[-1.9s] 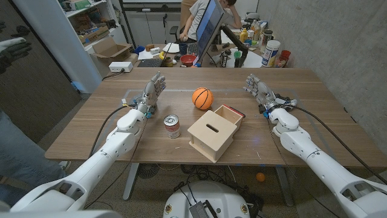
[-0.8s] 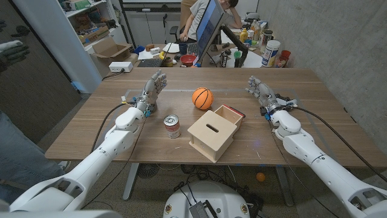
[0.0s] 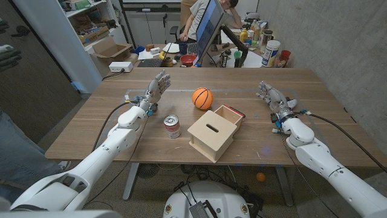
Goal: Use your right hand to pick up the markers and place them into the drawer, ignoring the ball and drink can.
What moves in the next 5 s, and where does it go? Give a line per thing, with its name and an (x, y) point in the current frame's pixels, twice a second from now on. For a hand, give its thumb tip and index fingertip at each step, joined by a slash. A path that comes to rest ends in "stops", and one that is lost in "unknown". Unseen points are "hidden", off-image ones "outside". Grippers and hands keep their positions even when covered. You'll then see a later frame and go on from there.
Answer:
left robot hand: (158, 79)/(164, 70) (160, 80)/(166, 70) (160, 79)/(167, 69) (161, 79)/(167, 69) (162, 79)/(168, 68) (163, 79)/(170, 69) (164, 79)/(171, 69) stops
right robot hand: (256, 94)/(259, 85) (262, 97)/(265, 87) (265, 101)/(267, 90) (268, 105)/(270, 94) (275, 108)/(275, 98) (280, 110)/(280, 102) (282, 114)/(284, 106) (282, 120)/(283, 110) (281, 126)/(282, 115) (281, 130)/(281, 119) (282, 132)/(282, 122)

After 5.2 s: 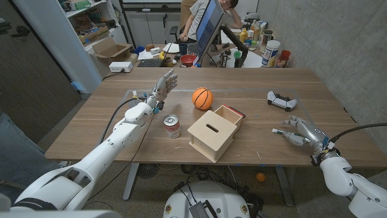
green-capped marker: (286, 133) (286, 133) (286, 133) (286, 133) (287, 133) (287, 131) (288, 129) (289, 123) (289, 117) (288, 111) (282, 107)
right robot hand: (282, 133)/(282, 122) (285, 136)/(284, 125) (287, 137)/(285, 127) (287, 136)/(287, 129) (288, 135)/(288, 129) (289, 134)/(288, 127) (289, 132)/(288, 125) (291, 127)/(288, 119) (292, 121)/(289, 113) (289, 115)/(286, 108) (284, 110)/(281, 103)

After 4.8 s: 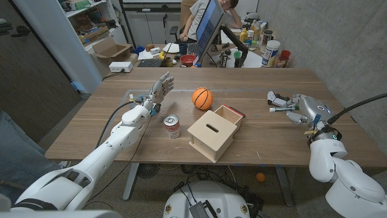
green-capped marker: (285, 109) (278, 104) (270, 101) (261, 98) (252, 96) (243, 96) (237, 95) (233, 96) (232, 97) (234, 101) (234, 106)
left robot hand: (161, 82)/(168, 72) (160, 80)/(167, 70) (158, 79)/(165, 68) (157, 78)/(165, 68) stops
right robot hand: (287, 113)/(284, 105) (281, 107)/(276, 100) (273, 104)/(268, 96) (264, 101)/(261, 93) (255, 99)/(253, 91) (247, 99)/(244, 90) (242, 98)/(238, 90) (238, 97)/(235, 90) (238, 99)/(233, 91) (240, 103)/(235, 96) (240, 108)/(235, 101)

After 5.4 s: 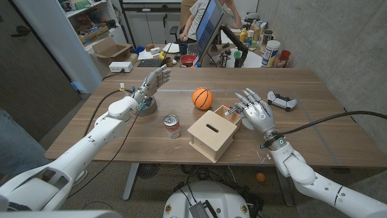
green-capped marker: (233, 109) (232, 111) (229, 114) (228, 115) (227, 115) (226, 114) stops
right robot hand: (239, 112)/(235, 105) (238, 114)/(233, 106) (236, 115)/(231, 108) (235, 116)/(230, 109) (236, 115)/(231, 108) (237, 115)/(232, 106) (237, 115)/(233, 104) (239, 110)/(236, 98) (237, 101)/(237, 88) (233, 91)/(235, 80) (232, 84)/(233, 79)

